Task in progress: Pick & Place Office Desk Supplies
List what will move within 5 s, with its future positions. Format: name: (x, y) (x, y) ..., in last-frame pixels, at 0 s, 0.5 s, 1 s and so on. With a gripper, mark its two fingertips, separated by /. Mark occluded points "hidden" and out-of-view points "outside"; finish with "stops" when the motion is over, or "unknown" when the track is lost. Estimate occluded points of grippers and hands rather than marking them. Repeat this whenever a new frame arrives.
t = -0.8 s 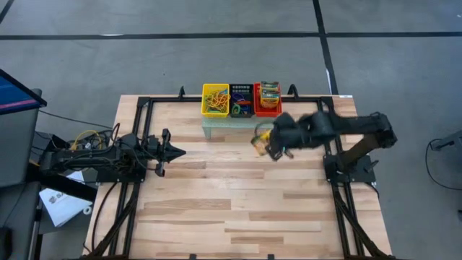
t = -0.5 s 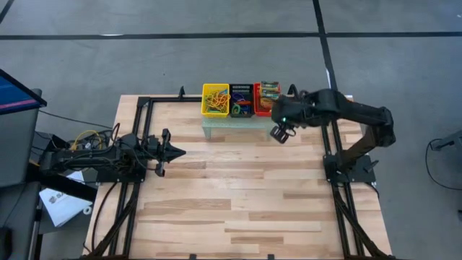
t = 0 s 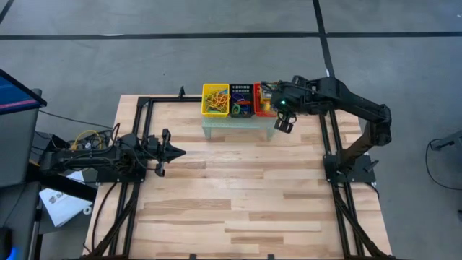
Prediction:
robot's right gripper: (281, 104)/(281, 104) (279, 97)/(279, 97) (279, 94)/(279, 94) (279, 94)/(279, 94) (277, 95)/(277, 95) (277, 96)/(277, 96) (276, 94)/(276, 94) (275, 95)/(275, 95) (274, 97)/(274, 97) (270, 97)/(270, 97) (269, 97)/(271, 90)

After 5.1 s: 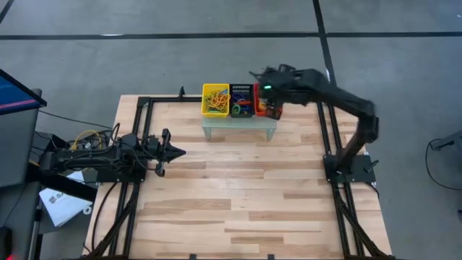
robot's right gripper: (270, 96)/(272, 88) (308, 107)/(308, 106) (316, 123)/(316, 123) (298, 147)/(298, 146) (293, 155)/(293, 155) (293, 145)/(293, 144) stops

